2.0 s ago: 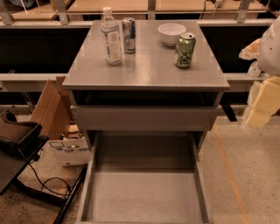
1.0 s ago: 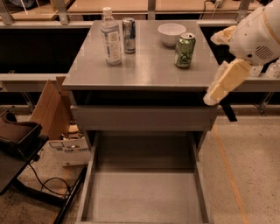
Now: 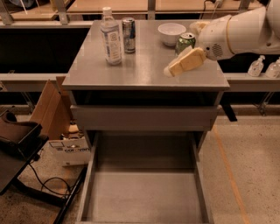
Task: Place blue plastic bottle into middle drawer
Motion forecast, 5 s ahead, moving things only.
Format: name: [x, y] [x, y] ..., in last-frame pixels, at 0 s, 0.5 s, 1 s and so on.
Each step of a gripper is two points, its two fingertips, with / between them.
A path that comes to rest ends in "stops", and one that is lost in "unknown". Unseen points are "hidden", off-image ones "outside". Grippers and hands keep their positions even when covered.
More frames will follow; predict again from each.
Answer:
clear plastic bottle with blue label: [111, 39] [111, 39] [111, 39] [111, 39] [111, 39] [111, 39] [111, 39] [110, 39] [107, 40] [105, 40] [104, 41]
white gripper with yellow fingers: [190, 25]/[166, 72] [182, 24]/[158, 70] [166, 22]/[141, 61] [151, 22]/[126, 56] [137, 21]/[112, 52] [127, 17]/[102, 46] [117, 13]/[91, 40] [109, 15]/[89, 39] [96, 22]/[89, 35] [95, 23]/[89, 35] [94, 25]/[89, 34]

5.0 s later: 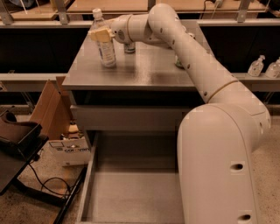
clear plastic bottle with blue label: [104, 41] [106, 29] [111, 27] [120, 61] [140, 90] [148, 105] [145, 110] [144, 138] [138, 156] [133, 164] [130, 166]
white gripper with yellow fingers: [94, 25]/[89, 34] [95, 9]/[88, 22] [98, 4]/[90, 21] [108, 40]/[101, 59] [131, 71]/[123, 90] [140, 89]/[133, 104] [137, 94]/[131, 109] [136, 123]/[131, 136] [132, 142]/[126, 155] [127, 151]/[122, 163] [125, 153]/[120, 165]

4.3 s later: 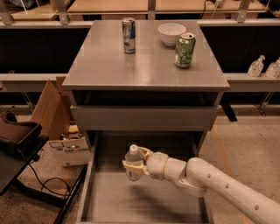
clear plastic bottle with blue label: [134, 163] [131, 165] [129, 168] [127, 169] [127, 170] stops
white gripper with yellow fingers: [128, 150]/[122, 162] [126, 153]/[120, 164] [124, 155]/[118, 167] [122, 157]/[117, 168] [122, 157]/[117, 169] [122, 157]/[117, 169] [128, 152]/[117, 177] [134, 147]/[118, 185] [138, 150]/[126, 190] [144, 152]/[135, 194] [149, 149]/[140, 193]

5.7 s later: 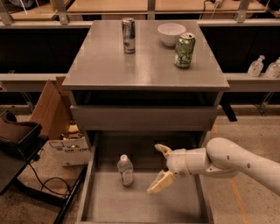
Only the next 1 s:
white gripper with yellow fingers: [156, 146]/[148, 192] [180, 131]/[177, 181] [204, 116]/[206, 170]

